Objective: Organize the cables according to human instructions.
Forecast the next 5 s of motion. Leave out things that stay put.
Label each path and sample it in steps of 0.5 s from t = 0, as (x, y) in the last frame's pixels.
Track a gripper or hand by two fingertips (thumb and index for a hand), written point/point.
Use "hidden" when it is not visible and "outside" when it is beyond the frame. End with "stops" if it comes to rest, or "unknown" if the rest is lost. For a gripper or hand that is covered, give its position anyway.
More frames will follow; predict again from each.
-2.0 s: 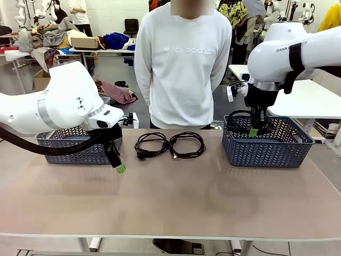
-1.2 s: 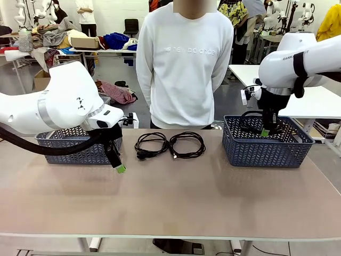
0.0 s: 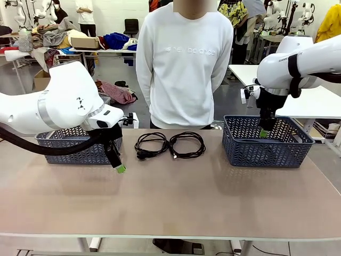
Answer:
hand on the left: outside outside outside outside outside outside outside outside (151, 132)/(149, 137) (145, 135)/(143, 142) (143, 137)/(140, 143)
robot's right gripper: (261, 126)/(263, 137) (262, 125)/(263, 137) (262, 125)/(263, 137) (259, 119)/(258, 131) (249, 122)/(243, 132) (237, 134)/(229, 146) (228, 144)/(220, 157) stops

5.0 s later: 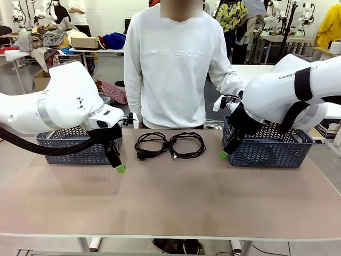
hand on the left: (143, 137)/(140, 143) (144, 137)/(141, 143) (147, 137)/(143, 143) (151, 136)/(148, 143) (153, 136)/(150, 142) stops
robot's right gripper: (228, 144)/(220, 157) (228, 144)/(220, 157) (228, 144)/(220, 157) (216, 141)/(205, 150) (210, 136)/(195, 142) (203, 135)/(188, 140) (203, 135)/(188, 140) (201, 138)/(186, 143) (193, 140)/(176, 146) (187, 141)/(169, 146) (188, 144)/(170, 149)

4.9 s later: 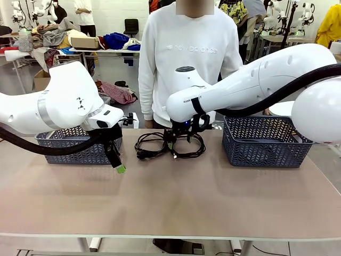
robot's right gripper: (188, 143)/(170, 148) (187, 147)/(170, 151) (188, 147)/(170, 152) (188, 148)/(170, 153) (189, 149)/(171, 154) (188, 148)/(170, 153) (188, 147)/(171, 151) (188, 148)/(170, 151) (184, 149)/(173, 151) (177, 149)/(176, 150) (177, 149)/(175, 149)

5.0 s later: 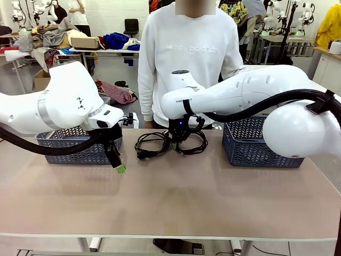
coiled black cable with silver plug: (191, 141) (192, 139) (197, 130) (204, 118) (220, 110) (238, 113) (253, 118) (267, 121) (268, 123) (267, 123) (258, 138)
robot's right gripper: (177, 149)/(175, 149) (179, 147)/(177, 147) (182, 137)/(180, 137) (187, 125)/(185, 126) (202, 116)/(200, 117) (219, 119)/(217, 119) (240, 124)/(237, 124) (248, 126)/(245, 126) (250, 127)/(247, 127) (250, 128)/(245, 128) (255, 128)/(239, 127)

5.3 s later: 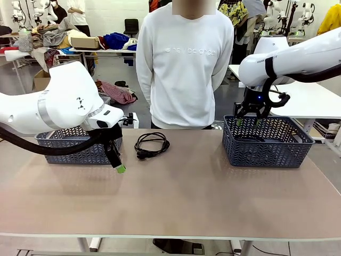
robot's right gripper: (257, 126)/(237, 125) (258, 126)/(237, 125) (258, 126)/(237, 125) (249, 120)/(228, 119) (238, 124)/(218, 125) (225, 134)/(209, 140) (224, 142)/(211, 151) stops

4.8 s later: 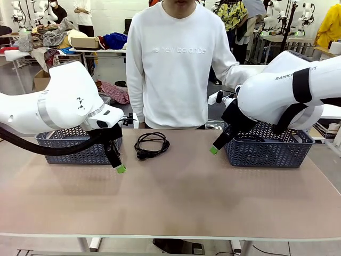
hand on the left: (145, 136)/(142, 142) (143, 136)/(140, 143) (144, 137)/(141, 143) (148, 137)/(145, 143) (151, 137)/(148, 143) stops
robot's right gripper: (224, 142)/(211, 152) (224, 142)/(211, 152) (224, 142)/(211, 152) (215, 131)/(206, 145) (191, 125)/(194, 141) (186, 128)/(195, 143) (186, 129)/(194, 143) (179, 131)/(188, 145) (165, 132)/(173, 145) (159, 137)/(167, 149) (158, 141)/(166, 153)

